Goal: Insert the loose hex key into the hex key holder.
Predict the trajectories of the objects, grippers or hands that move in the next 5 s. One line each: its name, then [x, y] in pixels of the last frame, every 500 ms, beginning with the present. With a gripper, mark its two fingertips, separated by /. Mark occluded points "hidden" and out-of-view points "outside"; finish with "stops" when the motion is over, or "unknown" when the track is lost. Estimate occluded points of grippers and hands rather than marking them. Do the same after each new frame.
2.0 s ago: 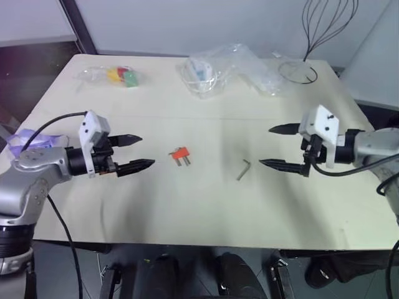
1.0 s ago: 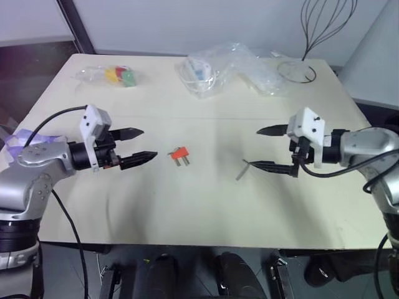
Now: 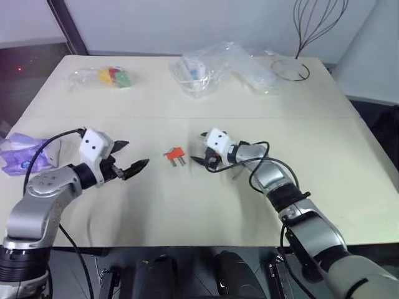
orange hex key holder: [175, 155] [169, 157] [166, 157] [163, 157] [159, 159] [172, 136] [179, 127] [180, 126] [180, 125] [178, 124] [174, 122]
left gripper: [129, 142]/[150, 160] [128, 144]/[149, 161] [127, 145]/[148, 162] [127, 146]/[148, 163] [127, 145]/[148, 162] [140, 126]/[160, 143] [158, 114]/[174, 130] [171, 117]/[182, 126] [179, 119]/[188, 125] [178, 120]/[185, 124] [174, 118]/[181, 123]
right gripper: [200, 134]/[190, 156] [183, 140]/[173, 163] [178, 142]/[168, 163] [175, 143]/[165, 164] [166, 153]/[162, 161] [179, 129]/[178, 140] [185, 119]/[187, 132] [186, 116]/[188, 130] [186, 114]/[189, 129] [196, 107]/[193, 133] [217, 116]/[209, 142]

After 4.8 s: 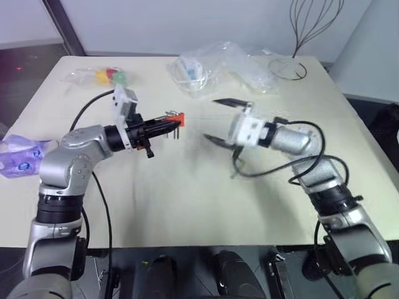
orange hex key holder: [174, 122] [174, 122] [174, 123] [173, 123] [172, 122] [179, 114] [180, 118] stops
silver hex key: [239, 168] [240, 168] [240, 168] [238, 169] [236, 143] [199, 96] [188, 95] [186, 89] [186, 94] stops
left gripper: [174, 118]/[181, 123] [174, 118]/[181, 123] [174, 119]/[181, 124] [174, 120]/[181, 124] [173, 118]/[180, 123] [180, 110]/[186, 114] [180, 115]/[186, 119] stops
right gripper: [212, 101]/[203, 135] [225, 138]/[219, 153] [234, 163]/[230, 166] [238, 163]/[235, 165] [233, 126]/[231, 130] [201, 83]/[199, 86] [189, 80]/[186, 84] [188, 76]/[185, 80] [186, 81]/[184, 86] stops

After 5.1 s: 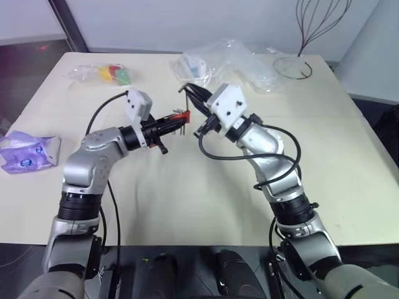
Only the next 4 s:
orange hex key holder: [180, 120] [180, 120] [180, 120] [180, 120] [180, 118] [190, 127] [217, 153] [213, 164] [214, 164]
silver hex key: [186, 97] [186, 97] [186, 98] [186, 103] [186, 115] [196, 126] [223, 154] [218, 164] [219, 164]
left gripper: [180, 116]/[186, 120] [180, 116]/[186, 120] [180, 116]/[186, 120] [180, 116]/[186, 120] [180, 113]/[186, 118] [189, 123]/[195, 127] [217, 150]/[222, 151] [207, 158]/[213, 158] [178, 145]/[193, 152]
right gripper: [187, 83]/[185, 88] [187, 83]/[185, 88] [187, 85]/[185, 90] [188, 90]/[185, 93] [196, 89]/[179, 106] [236, 107]/[215, 127] [258, 121]/[234, 135] [259, 130]/[236, 146] [261, 145]/[242, 164]

